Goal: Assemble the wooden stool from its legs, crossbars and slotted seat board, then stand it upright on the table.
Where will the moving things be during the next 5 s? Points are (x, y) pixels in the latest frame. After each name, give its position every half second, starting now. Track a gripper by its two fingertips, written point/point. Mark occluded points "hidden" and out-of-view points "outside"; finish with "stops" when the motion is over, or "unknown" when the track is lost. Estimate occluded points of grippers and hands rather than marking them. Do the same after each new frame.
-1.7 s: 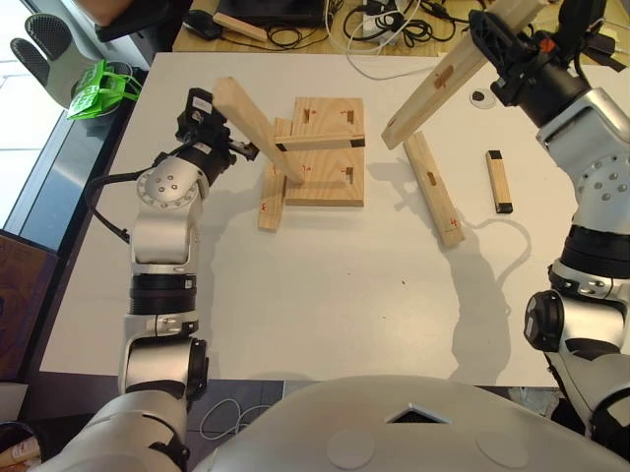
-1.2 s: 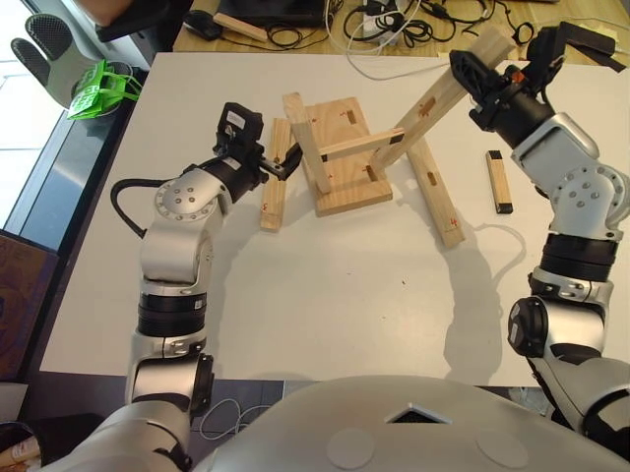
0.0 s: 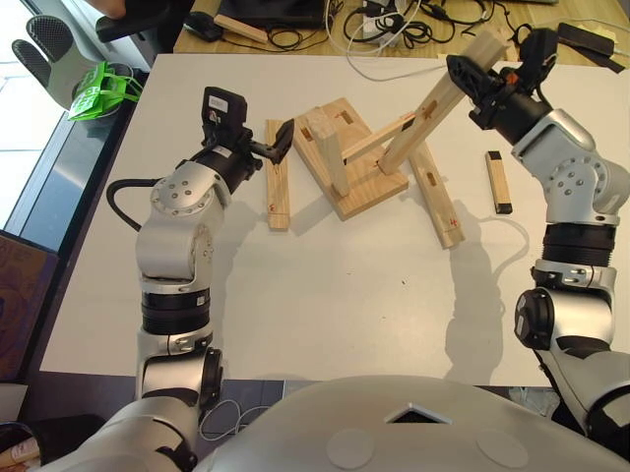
slotted wooden seat board: (346, 158) (345, 160) (338, 164) (328, 169) (328, 169) (324, 168) (322, 167) (321, 164) (320, 161) (320, 159) (322, 170)
wooden leg 1: (329, 152) (333, 158) (330, 165) (322, 171) (320, 171) (319, 169) (318, 166) (320, 161) (325, 156) (321, 154) (355, 161)
wooden leg 2: (442, 101) (430, 104) (414, 107) (402, 109) (402, 109) (396, 108) (393, 106) (392, 100) (393, 93) (391, 91) (392, 87)
black-tipped wooden crossbar: (378, 139) (378, 140) (370, 144) (359, 150) (358, 151) (354, 150) (351, 147) (353, 142) (356, 134) (356, 131) (369, 129)
wooden leg 3: (278, 174) (279, 174) (278, 177) (277, 181) (277, 181) (275, 182) (275, 181) (274, 180) (272, 179) (271, 178) (258, 194)
left gripper: (242, 110)/(293, 119) (243, 107)/(295, 115) (243, 104)/(295, 111) (243, 102)/(296, 108) (243, 100)/(296, 106) (245, 99)/(297, 105) (244, 96)/(297, 102) (205, 74)/(261, 78) (140, 40)/(201, 40) (186, 41)/(250, 42) (293, 45)/(353, 48)
right gripper: (447, 57)/(471, 45) (427, 66)/(448, 54) (404, 75)/(423, 63) (386, 107)/(404, 89) (384, 85)/(405, 70) (380, 110)/(399, 92) (372, 118)/(394, 97) (363, 128)/(381, 111) (352, 144)/(363, 134) (378, 60)/(394, 57) outside

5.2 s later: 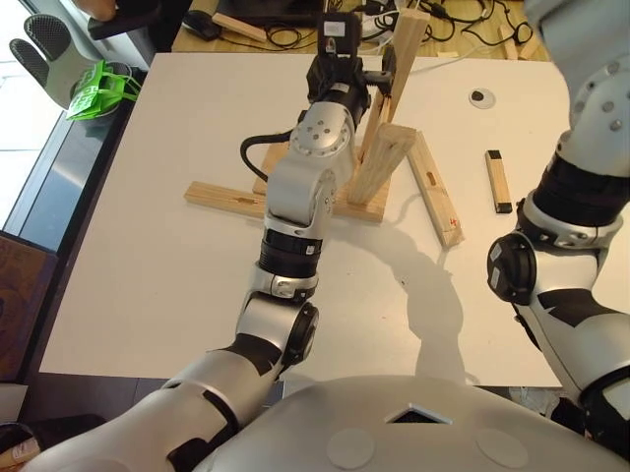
slotted wooden seat board: (323, 177) (330, 173) (357, 179) (404, 209) stops
wooden leg 1: (380, 165) (391, 158) (441, 131) (490, 111) (482, 109) (473, 106) (467, 106) stops
wooden leg 2: (393, 85) (390, 76) (393, 69) (388, 88) (378, 94) (369, 100) (363, 104) stops
black-tipped wooden crossbar: (378, 128) hidden (419, 107) (433, 114) (426, 116) (419, 118) (414, 120) stops
wooden leg 4: (433, 188) (435, 188) (444, 186) (477, 177) (476, 177) (475, 177) (474, 177) (469, 173) (462, 165) (461, 163) (461, 160)
left gripper: (333, 41)/(390, 44) (0, 16)/(36, 8) (0, 62)/(24, 41) (0, 64)/(32, 41) (0, 62)/(37, 41) (0, 60)/(41, 41) (0, 62)/(39, 44) (0, 62)/(36, 43) (0, 54)/(43, 37) stops
right gripper: outside (252, 9)/(343, 6) (390, 43)/(427, 31) (461, 55)/(489, 42) (495, 124)/(525, 112) (528, 193)/(560, 182) (533, 235)/(570, 221) (499, 229)/(539, 212) (484, 216)/(516, 201) (487, 209)/(515, 196) (490, 202)/(514, 191)

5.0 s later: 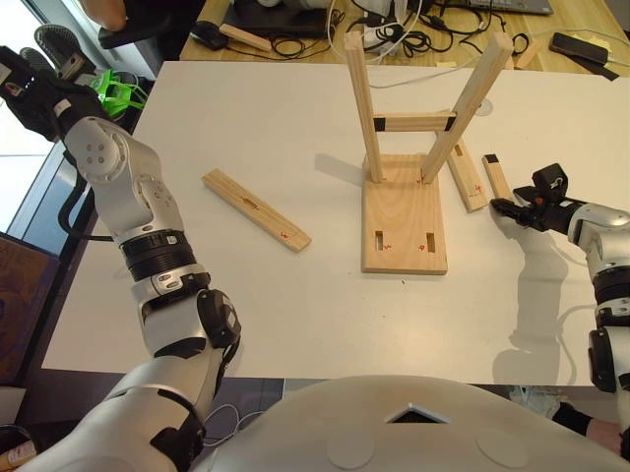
black-tipped wooden crossbar: (498, 184) (504, 180) (514, 173) hidden hidden hidden hidden (389, 0) (369, 0) (264, 84) (164, 175)
left gripper: (0, 51)/(43, 33) (0, 37)/(38, 15) (0, 20)/(34, 0) outside outside outside (291, 0)/(306, 0) (300, 0)/(315, 0) (307, 0)/(319, 0) (224, 16)/(239, 20) (121, 131)/(133, 133)
right gripper: (490, 202)/(514, 191) (498, 197)/(519, 187) (513, 191)/(527, 184) (500, 111)/(516, 107) (487, 32)/(506, 31) (400, 0)/(420, 0) (365, 3)/(395, 0) (366, 8)/(413, 0) (362, 17)/(413, 0) (430, 146)/(458, 87) (429, 164)/(461, 111)

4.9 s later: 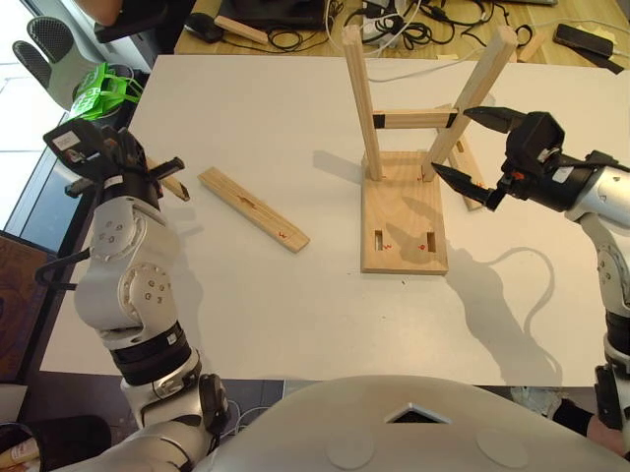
black-tipped wooden crossbar: (160, 174) (179, 181) (181, 164) (203, 166) (206, 149) (183, 102) (213, 131) (238, 156) (242, 168) (246, 177) (248, 175)
left gripper: (116, 130)/(128, 132) (141, 138)/(153, 140) (141, 119)/(153, 121) (162, 121)/(175, 123) (170, 102)/(183, 105) (157, 53)/(169, 56) (195, 84)/(206, 89) (227, 112)/(237, 118) (234, 127)/(244, 133) (241, 139)/(251, 145) (245, 137)/(255, 143)
right gripper: (431, 164)/(463, 111) (420, 161)/(452, 109) (418, 159)/(450, 107) (413, 162)/(443, 111) (409, 164)/(439, 113) (408, 162)/(439, 111) (409, 161)/(440, 110) (409, 160)/(441, 109) (408, 159)/(440, 108) stops

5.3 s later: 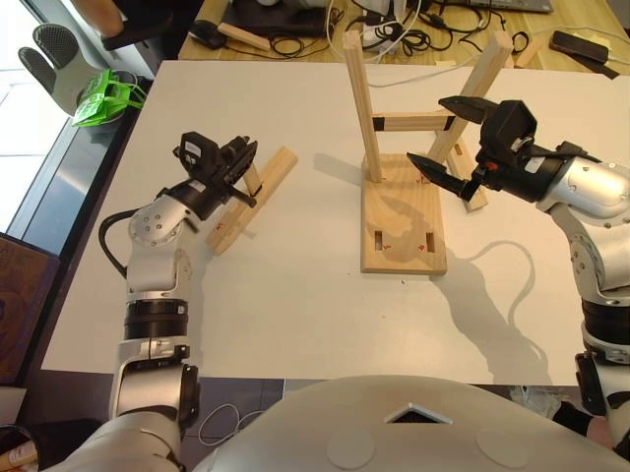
wooden leg 3: (252, 200) (253, 184) (253, 183) (252, 182) (251, 182) (251, 181) (253, 178) (257, 177) (270, 179) stops
black-tipped wooden crossbar: (250, 174) (246, 155) (243, 157) (241, 153) (240, 150) (238, 147) (239, 145) (256, 152) (310, 187) stops
left gripper: (248, 136)/(258, 142) (239, 116)/(249, 120) (232, 121)/(242, 124) (231, 112)/(249, 118) (213, 79)/(243, 86) (175, 19)/(217, 21) (175, 56)/(210, 61) (152, 81)/(188, 86) (268, 128)/(300, 137) (271, 133)/(298, 140) (275, 148)/(302, 156)
right gripper: (407, 153)/(438, 101) (402, 153)/(432, 101) (401, 154)/(431, 102) (400, 156)/(430, 104) (398, 157)/(429, 106) (397, 157)/(427, 107) (396, 157)/(426, 106) (398, 156)/(428, 106) (399, 154)/(431, 104) stops

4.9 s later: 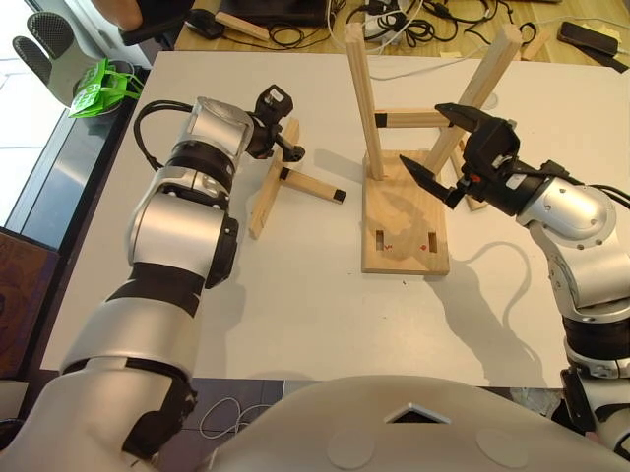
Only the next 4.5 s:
slotted wooden seat board: (403, 212) (403, 212) (403, 212) (403, 212) (403, 212) (403, 212) (403, 212) (403, 212) (395, 209) (376, 202)
wooden leg 1: (472, 102) (472, 102) (472, 102) (472, 102) (472, 102) (472, 102) (472, 102) (470, 104) (472, 113) (477, 135)
wooden leg 2: (365, 101) (365, 101) (365, 101) (365, 101) (365, 101) (365, 101) (365, 101) (363, 103) (372, 97) (393, 83)
wooden leg 3: (275, 177) (274, 180) (245, 172) (217, 73) hidden hidden hidden hidden hidden hidden
black-tipped wooden crossbar: (313, 186) (311, 191) (281, 190) hidden hidden hidden hidden hidden hidden hidden
left gripper: (276, 146)/(303, 153) (274, 158)/(297, 164) (257, 146)/(274, 154) outside outside outside outside outside outside outside
right gripper: (399, 155)/(435, 106) (396, 159)/(429, 110) (398, 160)/(433, 111) (374, 170)/(392, 136) (325, 117)/(334, 102) (271, 0)/(285, 0) (301, 49)/(309, 41) (484, 233)/(488, 229) (441, 246)/(445, 242) (399, 229)/(402, 225)

